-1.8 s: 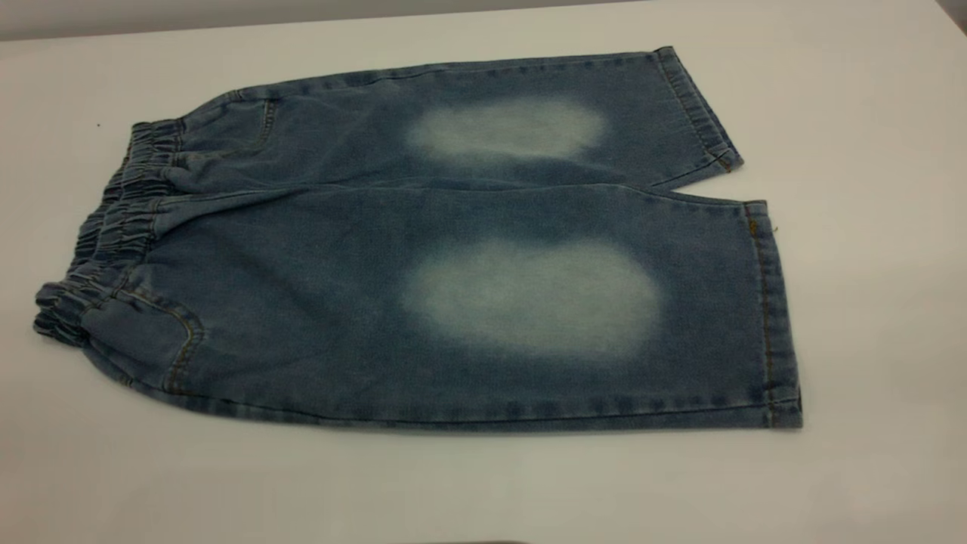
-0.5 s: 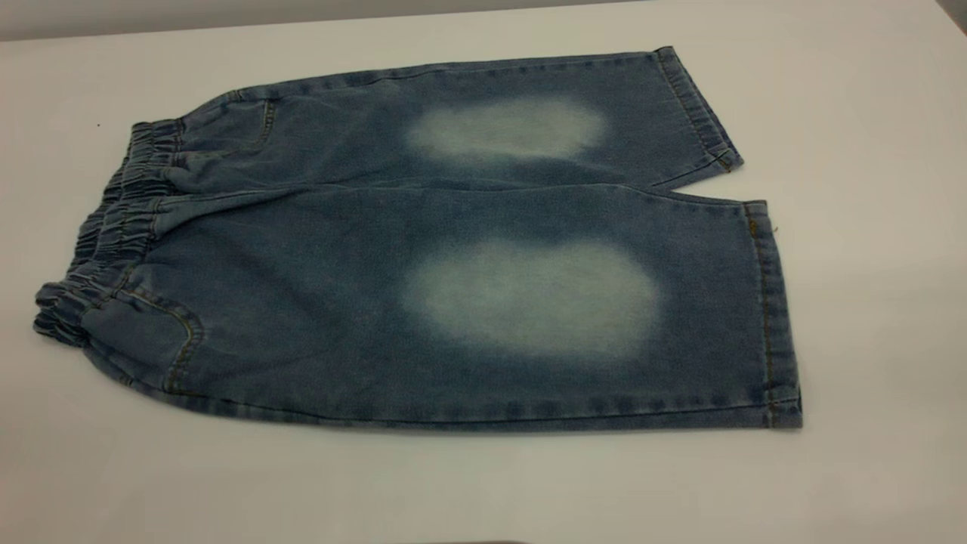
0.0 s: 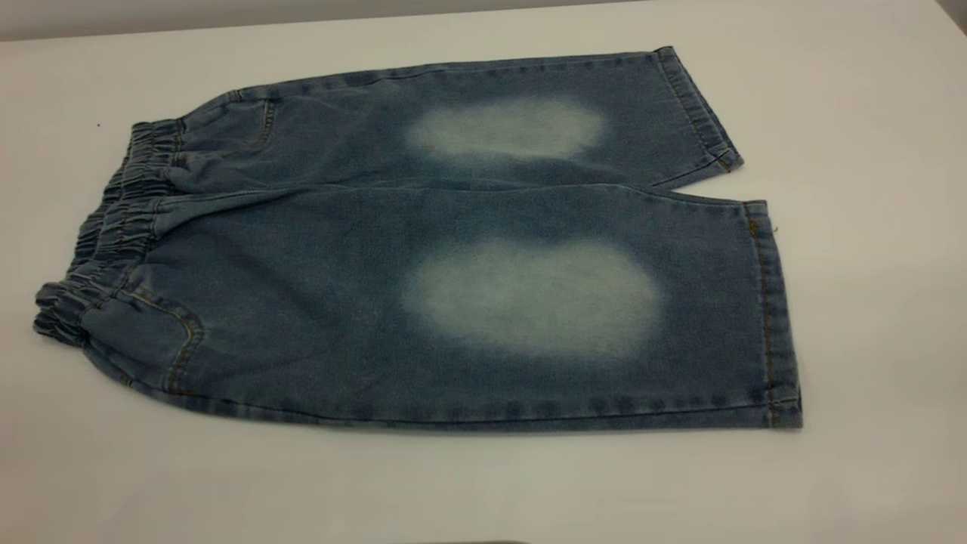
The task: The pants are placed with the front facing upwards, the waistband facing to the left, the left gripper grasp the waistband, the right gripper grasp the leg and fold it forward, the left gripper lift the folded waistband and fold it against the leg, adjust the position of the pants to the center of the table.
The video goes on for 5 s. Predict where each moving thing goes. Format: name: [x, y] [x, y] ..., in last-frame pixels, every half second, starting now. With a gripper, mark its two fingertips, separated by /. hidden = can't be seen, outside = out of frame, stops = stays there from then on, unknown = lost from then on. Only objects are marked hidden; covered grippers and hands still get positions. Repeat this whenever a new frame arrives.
left gripper: outside outside outside outside outside outside [85, 304]/[2, 328] [94, 318]/[21, 341] [87, 296]/[46, 309] [77, 260]/[54, 269] [77, 258]/[54, 267]
right gripper: outside outside outside outside [812, 209]/[918, 261] [794, 223]/[897, 271] [776, 237]/[877, 281] [773, 239]/[872, 283] [769, 241]/[869, 285] [758, 328]/[864, 349] [733, 411]/[817, 415]

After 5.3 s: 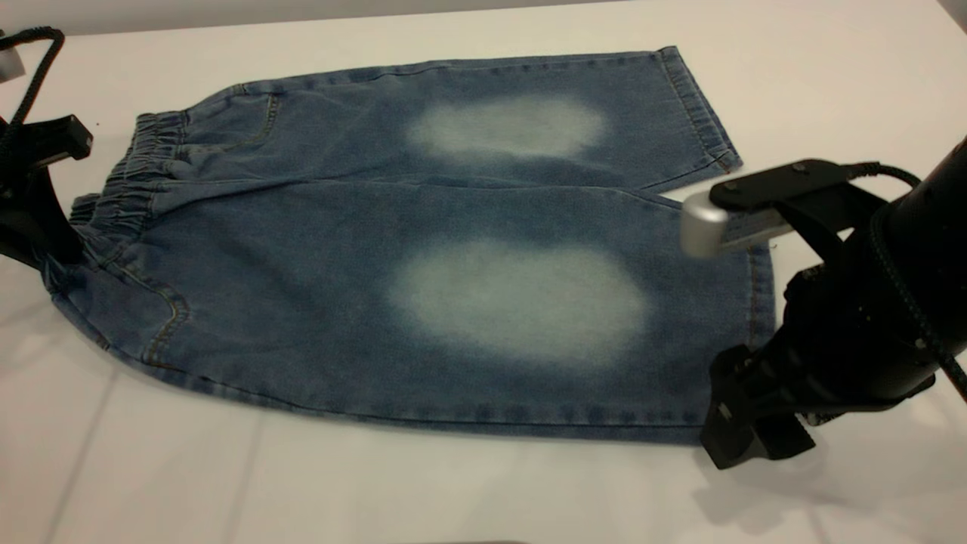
blue denim pants: [444, 251] [444, 251] [446, 260] [395, 196] [407, 171] [430, 126] [407, 104] [368, 116] [370, 116] [373, 104] [375, 104]
left gripper: [77, 258]/[54, 267] [77, 258]/[54, 267] [77, 252]/[54, 261] [55, 180]/[34, 189] [77, 124]/[58, 136] [81, 80]/[68, 95] [65, 44]/[51, 62] [50, 65]/[39, 82] [120, 64]/[103, 72] [157, 44]/[139, 52] [167, 46]/[149, 50]
right gripper: [719, 456]/[789, 450] [743, 446]/[779, 440] [736, 467]/[755, 471] [691, 216]/[702, 230] [656, 93]/[665, 108] outside [698, 0]/[709, 8] outside [650, 0]/[691, 8] [645, 2]/[686, 10] [638, 6]/[678, 17]

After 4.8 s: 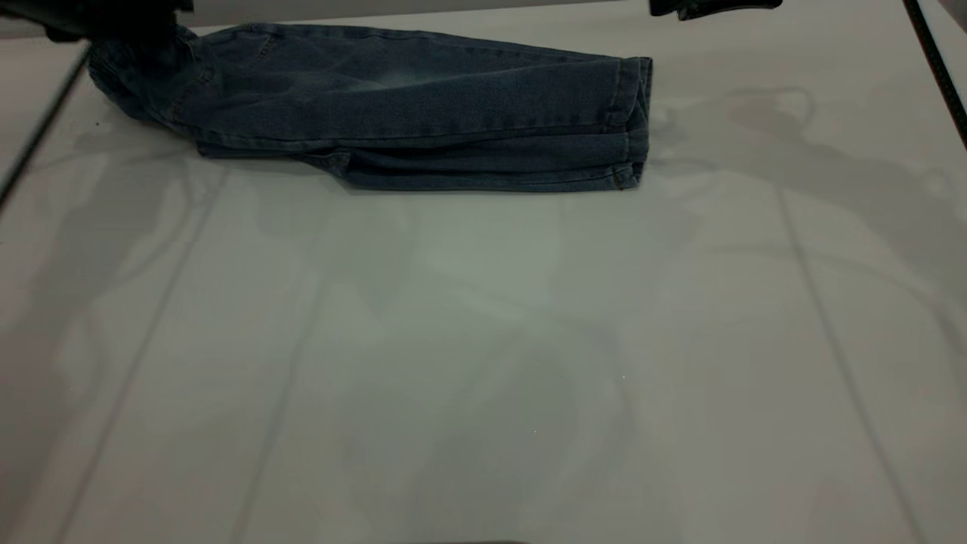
left gripper: [169, 59]/[151, 63] [161, 21]/[140, 23] [103, 14]/[15, 5] [188, 149]/[127, 140] [260, 33]/[212, 33] [168, 46]/[103, 46] [107, 52]/[33, 55] [84, 61]/[21, 74] [114, 74]/[58, 91] [145, 62]/[97, 81] [151, 62]/[116, 79]
right gripper: [651, 6]/[681, 14] [612, 6]/[672, 23] [612, 11]/[672, 26] [612, 12]/[672, 27] [612, 12]/[672, 27] [559, 42]/[622, 45] [522, 63]/[588, 57] [513, 66]/[581, 61] stops

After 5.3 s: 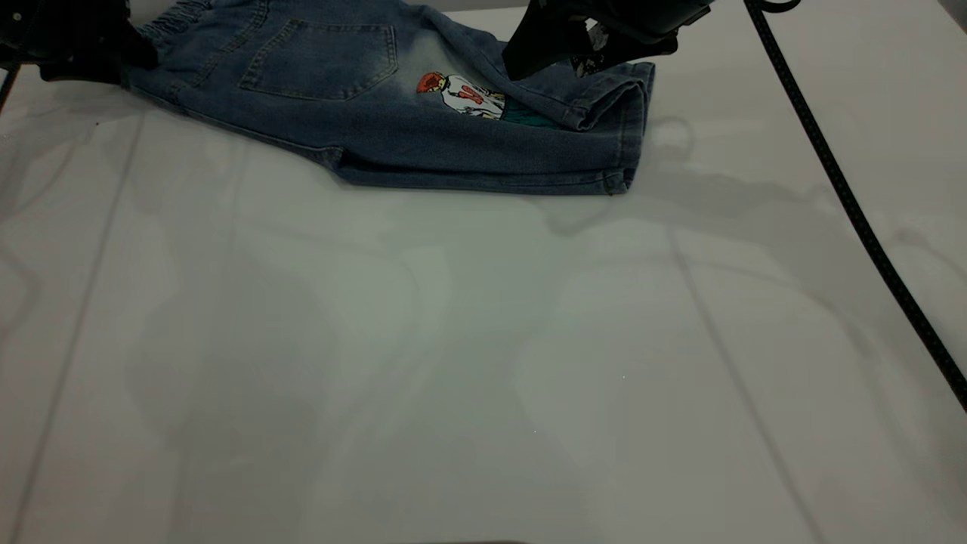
blue denim pants: [385, 92] [414, 94] [441, 100] [478, 109] [519, 112] [507, 143] [483, 153] [483, 160] [499, 169] [515, 178] [520, 181]
left gripper: [154, 62]/[127, 77] [166, 59]/[151, 66] outside outside outside outside outside outside outside [611, 43]/[593, 49] [624, 115]/[609, 122]
right gripper: [509, 70]/[576, 65] [491, 20]/[555, 20] [447, 27]/[459, 33] [470, 101]/[484, 106] [434, 147]/[449, 152] [341, 216]/[356, 223] [362, 180]/[378, 187] outside outside outside outside

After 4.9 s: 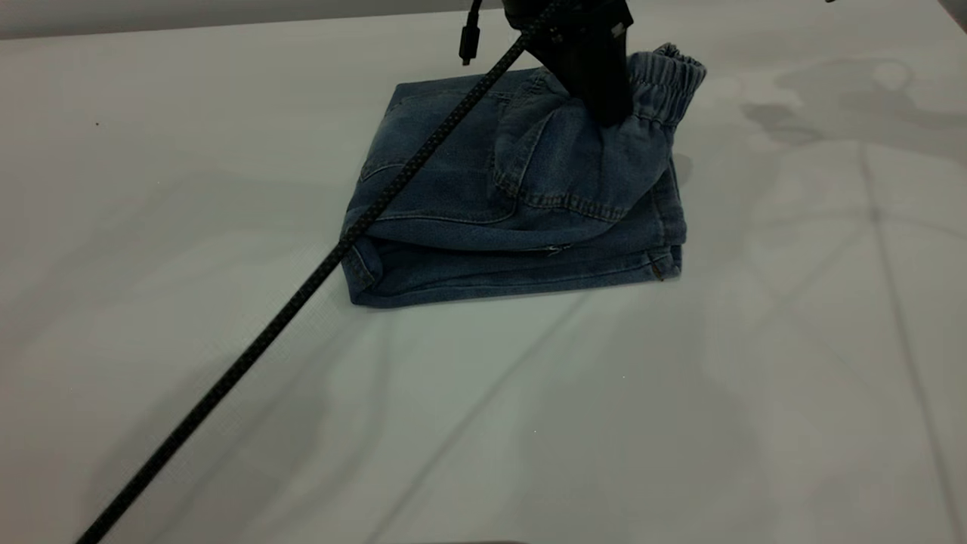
left gripper: [624, 115]/[609, 122] outside outside [538, 160]/[518, 171] [543, 156]/[524, 167] [553, 136]/[536, 145] outside outside outside outside outside

